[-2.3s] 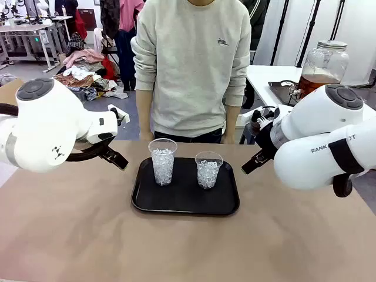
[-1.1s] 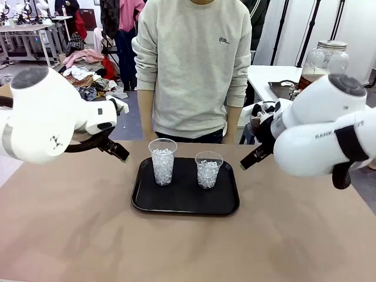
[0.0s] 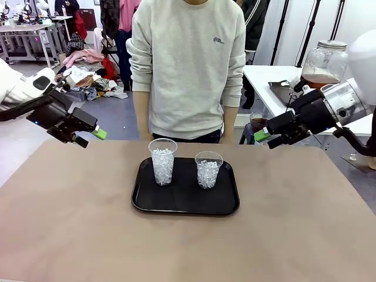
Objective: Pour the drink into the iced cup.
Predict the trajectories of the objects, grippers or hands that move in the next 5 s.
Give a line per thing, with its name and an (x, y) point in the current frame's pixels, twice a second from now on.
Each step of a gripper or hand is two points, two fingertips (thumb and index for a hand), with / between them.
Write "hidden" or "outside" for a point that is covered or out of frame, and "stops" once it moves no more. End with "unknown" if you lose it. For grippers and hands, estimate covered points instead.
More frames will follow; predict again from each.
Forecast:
hand on the left: (153, 146)/(148, 153) (152, 145)/(148, 153) (152, 144)/(148, 152) (154, 143)/(149, 151) (159, 143)/(155, 150) (155, 141)/(149, 147) (134, 108)/(124, 113) (155, 106)/(161, 121) (161, 122)/(165, 138) stops
hand on the right: (220, 149)/(224, 156) (221, 148)/(225, 155) (222, 148)/(226, 155) (225, 146)/(228, 153) (226, 146)/(229, 153) (227, 147)/(231, 154) stops
robot's left gripper: (103, 137)/(87, 145) (103, 138)/(86, 144) (100, 126)/(85, 141) (104, 119)/(93, 139) (102, 120)/(97, 141) (97, 119)/(94, 141) stops
robot's right gripper: (268, 148)/(255, 140) (270, 149)/(256, 143) (271, 146)/(259, 133) (271, 144)/(266, 122) (272, 143)/(271, 118) stops

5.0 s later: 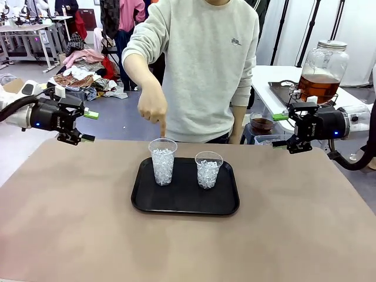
hand on the left: (159, 120)/(163, 137) (156, 120)/(159, 137) (156, 120)/(160, 136) (156, 120)/(161, 135) (156, 120)/(162, 135) (157, 120)/(163, 135) (159, 119)/(164, 134) (159, 119)/(164, 134) (159, 116)/(164, 131) (155, 105)/(159, 117) (150, 110)/(147, 119)
robot's left gripper: (98, 119)/(95, 139) (104, 128)/(103, 138) (107, 135)/(108, 140) (107, 135)/(108, 140) (115, 149)/(117, 142) (125, 158)/(126, 145) (126, 160)/(127, 147) (127, 160)/(129, 147) (134, 170)/(137, 153) (139, 174)/(141, 157) (145, 176)/(147, 159)

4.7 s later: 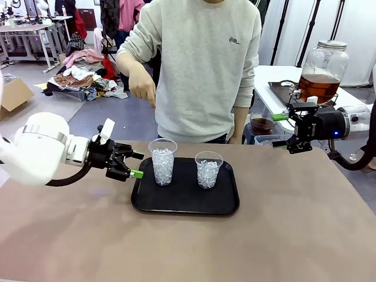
tall clear plastic cup with ice: (163, 162) (163, 162) (163, 162) (163, 162) (163, 162) (163, 162) (163, 162) (163, 162) (163, 162) (165, 163) (168, 154)
hand on the left: (152, 98)/(154, 108) (152, 117)/(150, 125) (157, 135)/(156, 142) (157, 136)/(156, 143) (155, 136)/(154, 143) (154, 137)/(153, 144) (153, 137)/(153, 145) stops
robot's left gripper: (142, 176)/(144, 158) (146, 174)/(148, 157) (150, 172)/(150, 155) (152, 172)/(152, 156) (156, 172)/(156, 156) (160, 172)/(160, 156) (162, 172)/(163, 157) (165, 173)/(165, 157) (168, 174)/(168, 159) (172, 171)/(173, 161) (173, 167)/(173, 159)

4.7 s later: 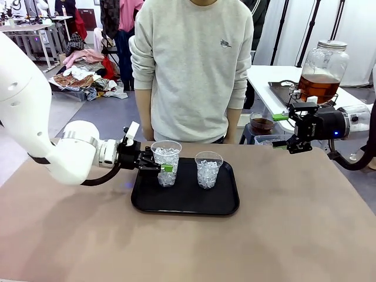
tall clear plastic cup with ice: (166, 163) (170, 147) (173, 131) (174, 121) stops
hand on the left: (154, 139)/(152, 146) (153, 139)/(150, 146) (152, 138)/(148, 146) (152, 131)/(147, 137) (159, 101)/(150, 111) (177, 83)/(158, 91) (196, 105)/(169, 99) (192, 108)/(168, 104) stops
hand on the right: (223, 150)/(227, 157) (224, 150)/(228, 157) (225, 150)/(229, 157) (227, 149)/(230, 156) (229, 148)/(233, 155) (231, 147)/(235, 154) stops
robot's left gripper: (173, 170)/(173, 162) (173, 160)/(174, 151) (181, 137)/(179, 130) (182, 126)/(180, 119) stops

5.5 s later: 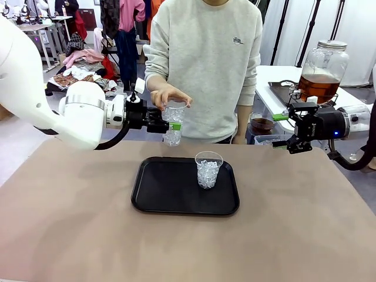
tall clear plastic cup with ice: (173, 121) (176, 118) (177, 118) (196, 111) (226, 100) (256, 89) (267, 101) (276, 110) (279, 108) stops
hand on the left: (190, 106)/(165, 104) (193, 102)/(169, 101) (194, 102)/(169, 100) (211, 96)/(193, 94) (237, 86)/(233, 85) (264, 77)/(272, 76) (280, 80)/(286, 79) (292, 83)/(297, 82) (294, 83)/(298, 82) (295, 83)/(300, 82) (297, 82)/(302, 81)
hand on the right: (232, 147)/(236, 154) (233, 147)/(236, 154) (233, 146)/(237, 153) (238, 132)/(242, 139) (246, 109)/(249, 115) (253, 86)/(256, 91) (265, 98)/(269, 98) (275, 108)/(281, 102) (279, 105)/(285, 100) stops
robot's left gripper: (180, 128)/(177, 119) (173, 125)/(170, 114) (156, 126)/(154, 115) (138, 120)/(137, 109) (116, 126)/(120, 113) (110, 129)/(115, 116) stops

